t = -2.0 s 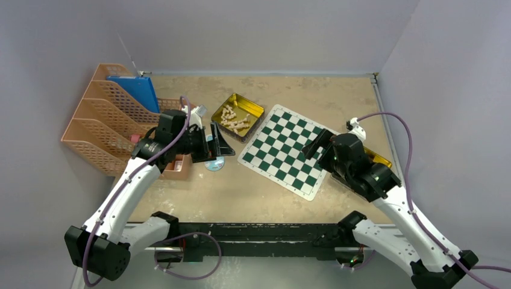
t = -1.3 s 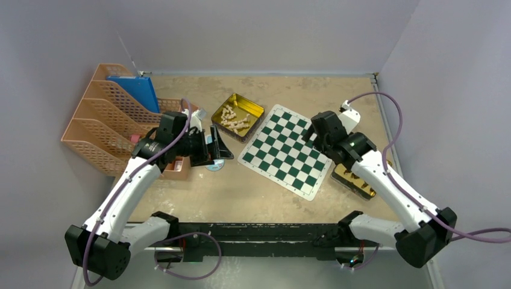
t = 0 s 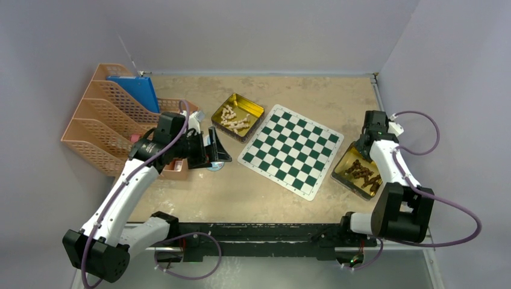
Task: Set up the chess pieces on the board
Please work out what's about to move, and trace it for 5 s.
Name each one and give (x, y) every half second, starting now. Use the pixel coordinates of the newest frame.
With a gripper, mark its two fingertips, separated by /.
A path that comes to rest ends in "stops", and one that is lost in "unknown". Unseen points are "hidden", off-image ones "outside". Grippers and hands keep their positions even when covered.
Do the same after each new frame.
dark brown chess piece: (357, 164) (357, 164) (357, 163) (358, 159) (361, 148) (351, 136) (333, 136) stops
robot's right gripper: (360, 150)/(365, 155) (358, 156)/(362, 161) (356, 157)/(360, 162) (357, 160)/(359, 161) (367, 143)/(369, 145) (347, 126)/(349, 127) (334, 134)/(336, 135) (333, 132)/(335, 133) (334, 134)/(336, 135) (333, 134)/(338, 136) (335, 130)/(342, 134)

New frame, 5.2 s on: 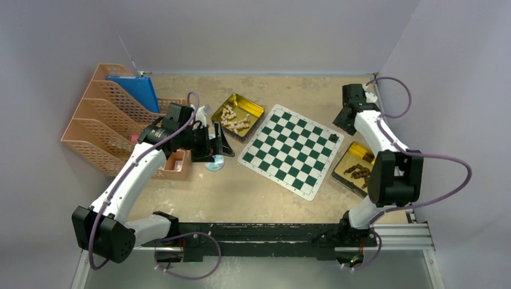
dark brown chess piece: (350, 169) (350, 169) (350, 169) (350, 169) (350, 169) (350, 169) (352, 165) (356, 159) (356, 151) (345, 144) (334, 143)
robot's right gripper: (341, 126)/(348, 131) (362, 143)/(368, 148) (355, 159)/(359, 164) (355, 160)/(358, 164) (354, 163)/(357, 167) (353, 164)/(356, 168) (354, 165)/(355, 166) (357, 157)/(358, 158) (361, 148)/(362, 149) (345, 139)/(346, 140) (335, 139)/(337, 141)

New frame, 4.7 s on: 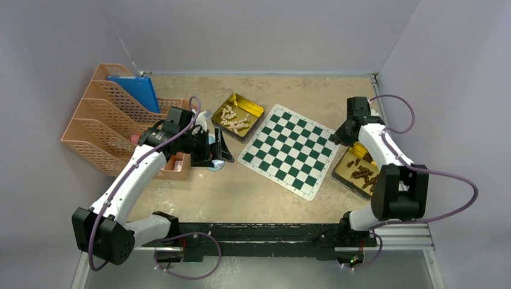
robot's right gripper: (338, 140)/(340, 141) (333, 140)/(335, 141) (332, 139)/(334, 141) (329, 140)/(331, 141) (331, 142)/(333, 143) (330, 142)/(333, 145) (331, 126)/(338, 132) (354, 136)/(359, 141) (352, 157)/(356, 161) (347, 162)/(351, 167) (349, 162)/(351, 165)

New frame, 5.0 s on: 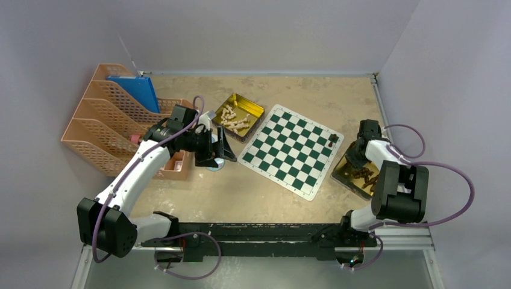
dark brown chess piece: (350, 164) hidden hidden hidden hidden hidden (268, 141) stops
robot's left gripper: (219, 165)/(236, 159) (221, 165)/(237, 158) (227, 150)/(241, 144) (231, 148)/(243, 145) (242, 147)/(251, 145) (249, 133)/(258, 132) (260, 138)/(267, 137) (265, 142)/(271, 141) (266, 141)/(270, 141) stops
robot's right gripper: (349, 162)/(352, 165) (357, 150)/(358, 152) (328, 132)/(330, 133) (306, 143)/(308, 143) (305, 143)/(307, 143) (291, 142)/(293, 141) (271, 143)/(273, 142) stops

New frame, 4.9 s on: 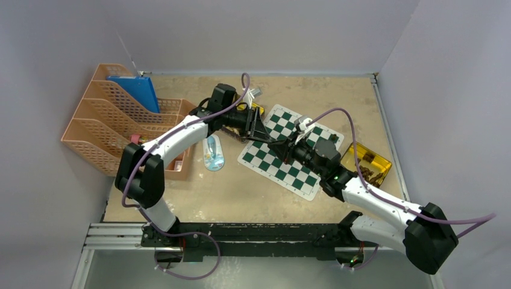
dark brown chess piece: (267, 141) (268, 138) (271, 124) hidden hidden hidden hidden hidden (275, 118) stops
robot's left gripper: (269, 141)/(272, 140) (273, 140)/(274, 140) (269, 116)/(271, 116) (271, 107)/(273, 108) (278, 115)/(280, 116) (276, 118)/(278, 119) (276, 116)/(278, 117) (274, 115)/(279, 117) (273, 114)/(282, 118) (270, 102)/(283, 106) (250, 135)/(265, 142)
robot's right gripper: (268, 144)/(270, 143) (269, 146)/(277, 141) (285, 142)/(304, 138) (295, 139)/(316, 139) (297, 140)/(318, 140) (299, 140)/(320, 140) (298, 140)/(320, 140) (298, 140)/(320, 140) (297, 141)/(318, 140) (297, 137)/(319, 142) (320, 130)/(340, 141)

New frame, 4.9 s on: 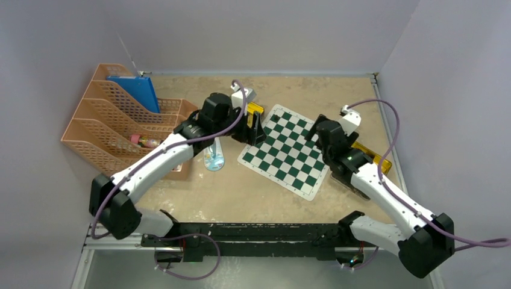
robot's left gripper: (253, 131)/(268, 137) (233, 154)/(247, 165) (229, 152)/(244, 163) (226, 151)/(242, 162) (228, 155)/(243, 166) stops
robot's right gripper: (313, 131)/(335, 141) (354, 132)/(365, 145) (357, 147)/(366, 161) (359, 144)/(368, 156) (365, 149)/(369, 155) (356, 157)/(361, 165) (356, 159)/(360, 166) (357, 156)/(362, 162) (357, 155)/(360, 158) (358, 154)/(362, 161) (359, 156)/(363, 162)

